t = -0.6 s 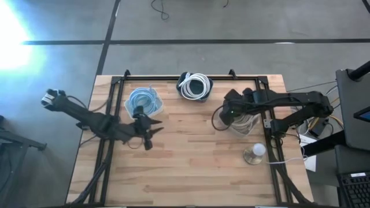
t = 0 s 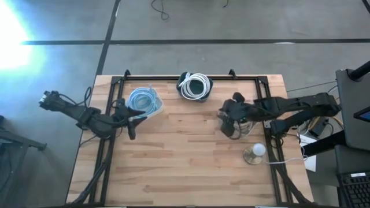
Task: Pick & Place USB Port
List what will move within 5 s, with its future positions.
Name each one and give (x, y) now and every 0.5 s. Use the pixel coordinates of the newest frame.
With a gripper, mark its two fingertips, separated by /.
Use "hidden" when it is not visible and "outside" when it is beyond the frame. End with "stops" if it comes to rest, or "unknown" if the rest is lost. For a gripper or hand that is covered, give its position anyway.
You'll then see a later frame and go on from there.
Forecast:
robot's left gripper: (144, 110)/(146, 115) (142, 124)/(142, 129) (142, 130)/(141, 135) (143, 123)/(143, 128) (144, 119)/(144, 124) (146, 121)/(146, 126) stops
robot's right gripper: (218, 115)/(220, 110) (225, 128)/(224, 122) (234, 131)/(233, 126) (240, 131)/(238, 126) (235, 127)/(235, 122) (235, 121)/(235, 116) stops

